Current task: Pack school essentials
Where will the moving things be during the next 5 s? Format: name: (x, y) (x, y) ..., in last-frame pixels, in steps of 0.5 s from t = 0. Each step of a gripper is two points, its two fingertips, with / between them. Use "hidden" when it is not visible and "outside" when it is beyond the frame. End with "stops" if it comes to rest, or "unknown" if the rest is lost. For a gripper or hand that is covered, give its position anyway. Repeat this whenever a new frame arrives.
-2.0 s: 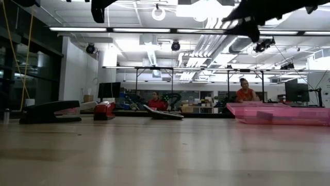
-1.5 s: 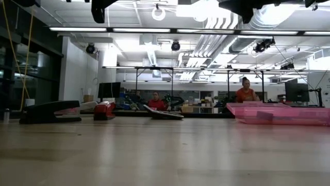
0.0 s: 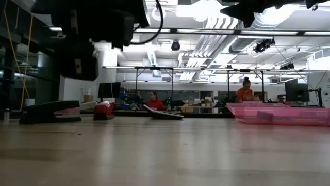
green and yellow crayon box: hidden hidden hidden hidden hidden hidden hidden (152, 20) (170, 9) (169, 6) (169, 1)
robot's left gripper: (70, 53)/(67, 27) (58, 73)/(55, 47) outside outside outside outside (83, 37)/(83, 37) outside outside outside outside
robot's right gripper: (222, 1)/(220, 12) (223, 5)/(221, 16) (222, 4)/(221, 15) (222, 3)/(221, 14) (222, 4)/(220, 15) (222, 4)/(220, 15) (221, 5)/(221, 16) (221, 5)/(220, 15) outside/(216, 10) outside/(203, 9) outside/(185, 8)

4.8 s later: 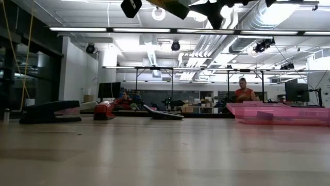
green and yellow crayon box: (169, 1) hidden hidden hidden hidden hidden (254, 55) (267, 68) (287, 89) (292, 100) (293, 103)
robot's right gripper: outside/(190, 8) outside outside outside outside outside (228, 24)/(228, 26) (275, 64)/(276, 63) (292, 85)/(290, 83) (291, 95)/(288, 93) (292, 97)/(287, 94)

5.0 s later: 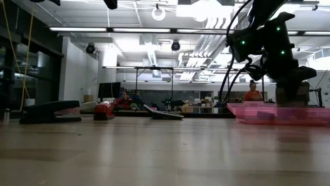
green and yellow crayon box: (293, 103) (304, 106) (304, 108) (304, 108) (302, 108) (296, 109) (285, 109) stops
translucent pink pencil case: (281, 114) (281, 114) (281, 114) (281, 114) (279, 114) (274, 114) (266, 113) stops
robot's left gripper: outside outside outside outside outside outside outside (174, 26)/(174, 25) (230, 76)/(230, 76) (234, 97)/(234, 97) (233, 101)/(233, 101)
robot's right gripper: (292, 97)/(287, 94) (304, 93)/(295, 90) (297, 80)/(294, 80) (311, 91)/(311, 91) (318, 101)/(318, 101) (307, 102)/(307, 102) (289, 101)/(289, 101) (281, 90)/(281, 90) (287, 90)/(287, 90) (292, 98)/(292, 98) (292, 101)/(292, 101)

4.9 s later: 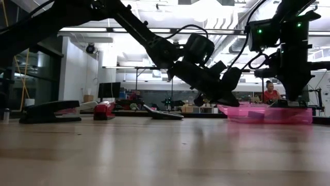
green and yellow crayon box: (286, 109) (277, 109) (275, 109) (266, 109) (263, 109) (263, 109) (262, 109) (260, 109) stops
translucent pink pencil case: (266, 113) (258, 113) (256, 113) (247, 113) (243, 112) (243, 112) (242, 112) (238, 113) stops
robot's left gripper: (233, 100)/(233, 100) (233, 101)/(233, 101) (232, 101)/(232, 101) (232, 104)/(232, 104) (232, 80)/(232, 80) (197, 2)/(197, 2) outside outside outside (234, 72)/(234, 72) (235, 100)/(235, 100)
robot's right gripper: (292, 100)/(292, 100) (281, 106)/(281, 106) (294, 99)/(294, 99) (277, 108)/(277, 108) (263, 89)/(263, 89) (237, 103)/(237, 103) (237, 114)/(237, 114) (212, 100)/(212, 100) (252, 81)/(252, 81) (274, 94)/(274, 94) (271, 97)/(271, 97)

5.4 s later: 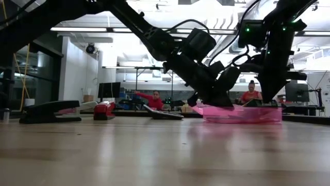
green and yellow crayon box: (258, 109) (240, 109) (251, 109) (253, 109) (250, 112) stops
translucent pink pencil case: (238, 113) (219, 113) (229, 113) stops
robot's left gripper: (228, 106)/(228, 106) (229, 109)/(229, 109) (230, 110)/(230, 110) (232, 109)/(232, 109) (232, 108)/(232, 108) (230, 104)/(230, 104) (213, 43)/(213, 43) outside outside outside (87, 6)/(87, 6)
robot's right gripper: (266, 103)/(266, 103) (250, 107)/(250, 107) (252, 93)/(252, 93) (256, 96)/(256, 96) (255, 109)/(255, 109) (250, 92)/(250, 92) (240, 66)/(240, 66) (217, 21)/(217, 21) (215, 6)/(215, 6) stops

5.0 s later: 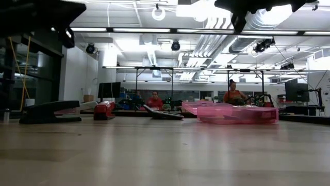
robot's left gripper: (87, 6)/(87, 6) (83, 36)/(83, 36) (85, 42)/(85, 42) stops
robot's right gripper: (215, 5)/(215, 5) (216, 4)/(216, 4) outside (258, 4)/(258, 4) (261, 19)/(261, 19) (259, 44)/(259, 44) stops

